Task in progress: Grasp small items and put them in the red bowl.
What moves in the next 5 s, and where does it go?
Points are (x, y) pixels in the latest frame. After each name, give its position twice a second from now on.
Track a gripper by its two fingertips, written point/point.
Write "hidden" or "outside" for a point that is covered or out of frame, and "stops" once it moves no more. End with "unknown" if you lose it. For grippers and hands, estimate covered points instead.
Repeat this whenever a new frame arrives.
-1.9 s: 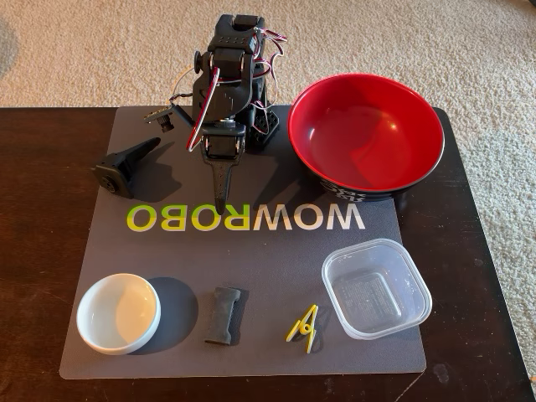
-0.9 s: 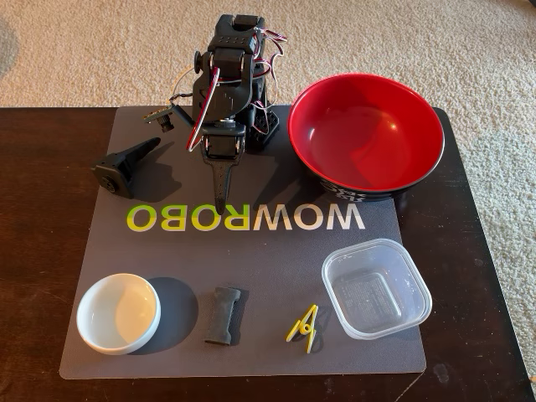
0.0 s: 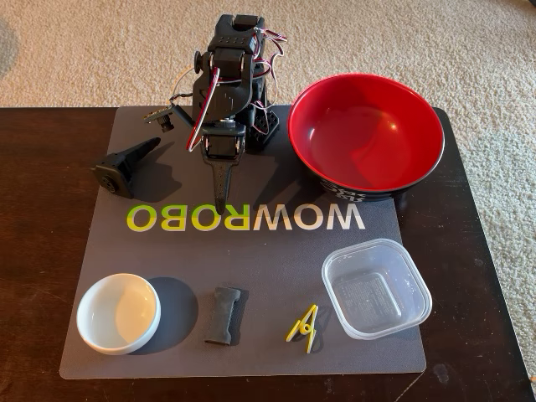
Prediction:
clear plastic container: (376, 289) (376, 289) (376, 289) (376, 289) (375, 289) (373, 288) (372, 288) (368, 246) (369, 111) (347, 145) (353, 148)
black robot gripper: (221, 208)/(220, 214) (221, 208)/(220, 214) (222, 206)/(222, 212) (244, 172)/(249, 172) (269, 198)/(280, 197) (295, 242)/(310, 240) (320, 286)/(340, 283) (302, 213)/(318, 210) (318, 120)/(329, 111) (305, 153)/(340, 139) (270, 183)/(332, 164)

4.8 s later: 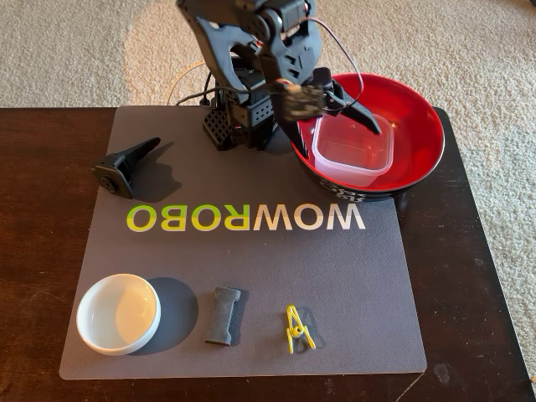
small white bowl: (119, 313) (117, 313) (115, 313) (110, 319) (108, 316) (225, 213) (294, 171) (344, 150) (358, 145) stops
dark gray rubber grip: (223, 316) (223, 316) (223, 316) (223, 316) (223, 316) (223, 316) (223, 316) (223, 316) (223, 316) (219, 317) (212, 319)
black robot gripper: (307, 159)/(379, 133) (215, 218)/(260, 210) (123, 278)/(140, 287) (92, 300)/(98, 307) (97, 287)/(101, 292) (192, 193)/(203, 191) (258, 162)/(273, 155) (310, 151)/(329, 141) (314, 157)/(361, 137) (285, 194)/(338, 175) (241, 249)/(282, 240)

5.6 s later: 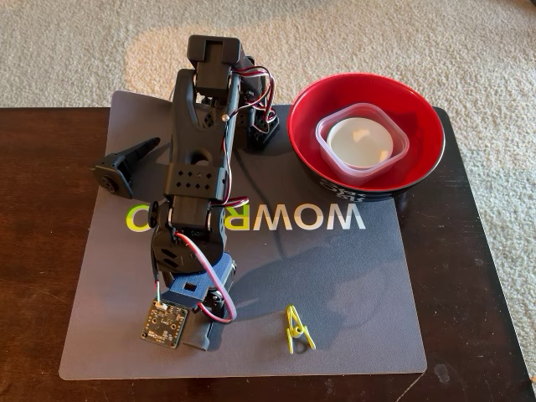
dark gray rubber grip: (204, 321) (278, 224) (353, 128) (353, 136) (354, 144) (355, 152) stops
yellow clip: (297, 330) (297, 330) (297, 330) (297, 330) (297, 330) (297, 330) (297, 330) (290, 334) (282, 335) (326, 250) (362, 155)
black robot gripper: (189, 315)/(214, 318) (265, 222)/(286, 221) (340, 129)/(357, 123) (306, 171)/(343, 169) (272, 213)/(328, 215) (238, 255)/(314, 260) (255, 302)/(306, 300) (269, 329)/(296, 324) (279, 321)/(291, 319) (318, 237)/(331, 233) (349, 144)/(360, 137)

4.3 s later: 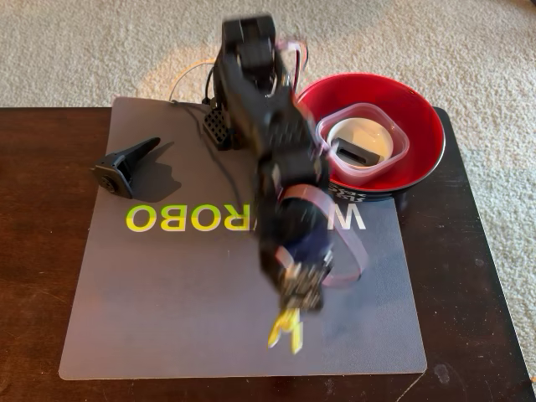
yellow clip: (287, 326) (364, 168) (358, 141) (348, 134) stops
black pointed plastic part: (121, 168) (121, 168) (121, 168) (121, 168) (121, 168) (121, 169) (124, 173) (127, 178) (132, 172) (143, 169) (199, 158)
black robot gripper: (284, 312)/(296, 310) (351, 157)/(363, 150) (350, 132)/(368, 122) (334, 138)/(385, 119) (216, 134)/(233, 151) (123, 135)/(112, 178) (124, 152)/(116, 185) (126, 170)/(120, 192) (138, 171)/(138, 189) (153, 170)/(155, 187) (209, 153)/(218, 161)

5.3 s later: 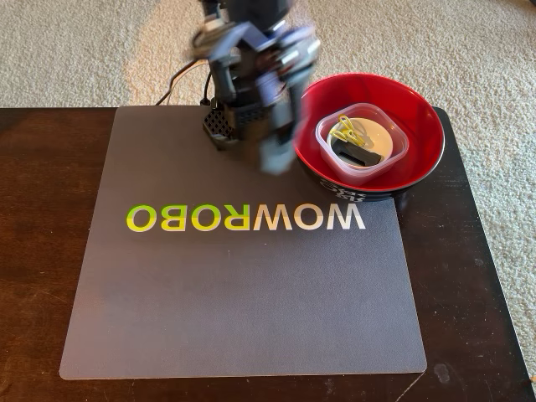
black pointed plastic part: (265, 142) (370, 122) (403, 143) (408, 150) stops
black robot gripper: (277, 131)/(296, 123) (376, 99)/(392, 97) (402, 127)/(428, 108) (337, 143)/(368, 130) (230, 167)/(249, 177) (139, 235)/(128, 264) (88, 258)/(68, 283) (80, 281)/(59, 309) stops

